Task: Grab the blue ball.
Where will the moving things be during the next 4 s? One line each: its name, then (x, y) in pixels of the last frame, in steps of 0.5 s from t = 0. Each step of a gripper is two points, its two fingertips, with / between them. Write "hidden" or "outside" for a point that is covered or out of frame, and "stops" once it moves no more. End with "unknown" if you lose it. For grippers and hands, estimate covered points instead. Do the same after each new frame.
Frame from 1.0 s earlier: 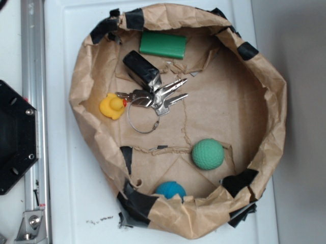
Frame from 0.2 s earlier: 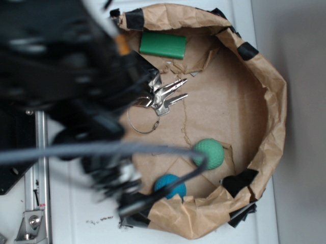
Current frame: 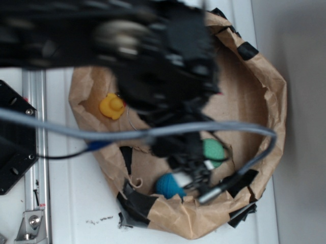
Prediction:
blue ball: (171, 188) (171, 183) hidden hidden (172, 174) (172, 174) (172, 174) (172, 173) (176, 169)
black robot gripper: (181, 182)/(208, 167) (188, 207)/(207, 185) (178, 220)/(191, 186) (172, 200)/(176, 162) (150, 170)/(155, 137) (153, 139)/(172, 116) (183, 169)/(201, 145) (183, 200)/(194, 163) (181, 186)/(183, 151)

